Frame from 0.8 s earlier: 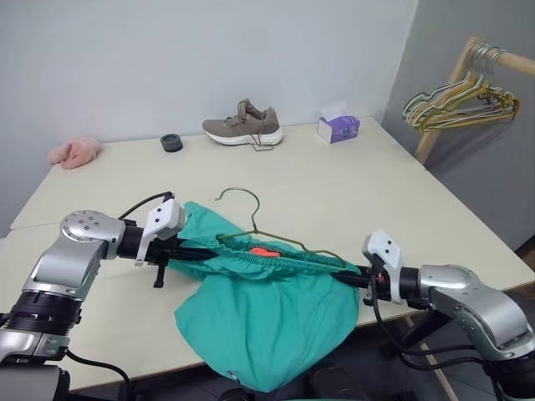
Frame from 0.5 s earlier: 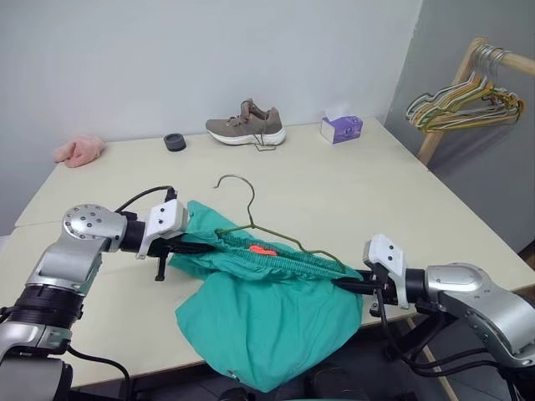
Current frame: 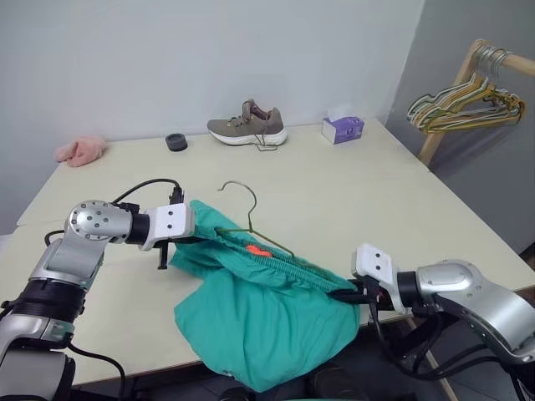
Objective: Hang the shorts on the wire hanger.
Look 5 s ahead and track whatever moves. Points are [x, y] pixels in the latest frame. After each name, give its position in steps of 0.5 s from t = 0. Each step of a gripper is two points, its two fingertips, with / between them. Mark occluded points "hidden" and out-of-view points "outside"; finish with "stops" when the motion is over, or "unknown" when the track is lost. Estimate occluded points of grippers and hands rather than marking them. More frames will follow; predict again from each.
teal shorts: [262, 300] [262, 302] [258, 301] [257, 301] [257, 302] [254, 301] [256, 292] [295, 273] [389, 259] [495, 238] [533, 228]
olive green wire hanger: [266, 246] [268, 248] [268, 247] [270, 253] [267, 254] [261, 246] [269, 228] [328, 210] [448, 209] hidden hidden
left gripper: [208, 237]/[208, 240] [216, 234]/[216, 238] [225, 234]/[225, 237] [231, 233]/[231, 237] [230, 236]/[230, 239] [222, 227]/[222, 232] [191, 195]/[206, 215] [224, 200]/[239, 221] [287, 189]/[303, 220] [360, 168]/[376, 211] [410, 167]/[422, 217]
right gripper: [327, 293]/[330, 290] [329, 292]/[332, 289] [317, 287]/[321, 282] [316, 302]/[320, 277] [303, 295]/[313, 273] [300, 277]/[307, 271] [307, 269]/[312, 265] [349, 259]/[355, 256] [445, 268]/[450, 264] outside outside

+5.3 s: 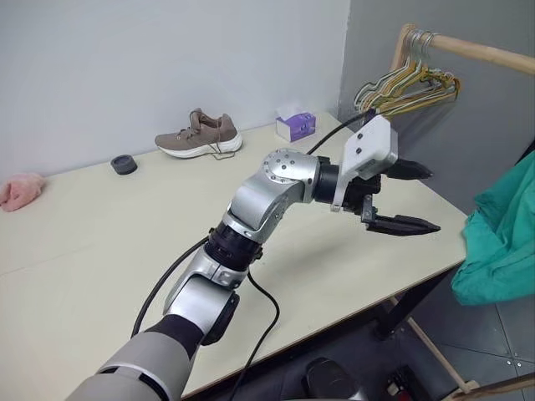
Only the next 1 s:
left gripper: [434, 175]/[441, 228] [441, 173]/[446, 226] [416, 171]/[422, 220]

